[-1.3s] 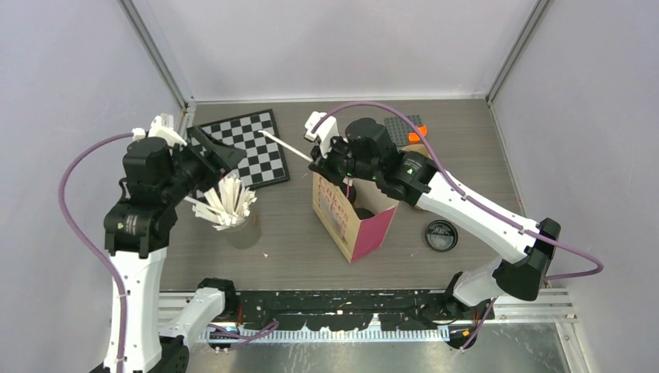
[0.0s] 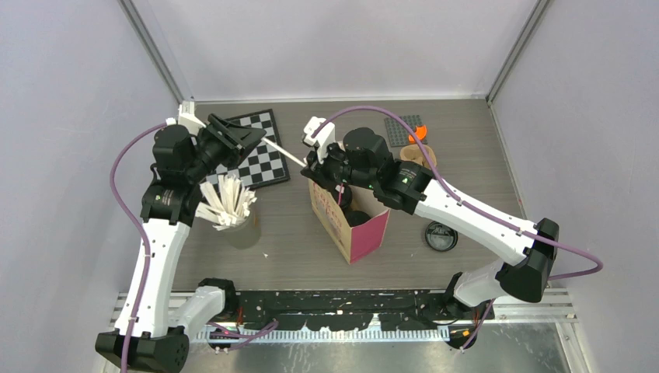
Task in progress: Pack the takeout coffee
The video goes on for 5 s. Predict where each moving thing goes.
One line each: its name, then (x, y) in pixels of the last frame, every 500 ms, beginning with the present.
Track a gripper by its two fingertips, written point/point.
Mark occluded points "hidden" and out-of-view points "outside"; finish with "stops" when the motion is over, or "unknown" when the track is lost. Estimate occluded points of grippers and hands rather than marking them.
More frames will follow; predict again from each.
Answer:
white wrapped straw: (288, 155) (280, 157) (271, 159) (265, 161) (259, 156) (275, 108) (324, 147) (346, 190) stops
robot's left gripper: (259, 138)/(263, 130) (255, 133)/(255, 133) (244, 136)/(244, 136) (239, 140)/(239, 139) (206, 128)/(207, 127) (240, 66)/(240, 66) (308, 109)/(309, 109) (296, 125)/(311, 122) (195, 155)/(213, 143) (161, 198)/(179, 181) (164, 196)/(179, 180)
robot's right gripper: (302, 171)/(304, 169) (295, 177)/(305, 165) (280, 182)/(293, 173) (259, 171)/(270, 167) (252, 145)/(264, 134) (334, 131)/(351, 116) (361, 127)/(386, 113) (357, 129)/(384, 115) (349, 148)/(375, 135) (357, 158)/(382, 145) (377, 160)/(403, 149)

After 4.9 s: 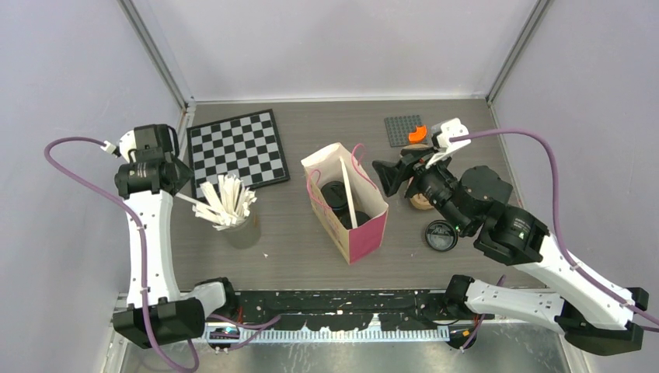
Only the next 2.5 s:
white wrapped straw: (202, 205) (199, 209) (186, 193) (211, 142) (289, 122) (334, 147)
robot's left gripper: (164, 196)/(180, 180) (170, 196)/(172, 193) (140, 161)/(141, 159) (152, 109)/(153, 108) (284, 89)/(285, 88) (327, 139)/(331, 136)
robot's right gripper: (374, 161)/(400, 149) (382, 155)/(410, 144) (381, 155)/(409, 143) (379, 150)/(407, 140) (385, 150)/(414, 141) (389, 148)/(419, 141)

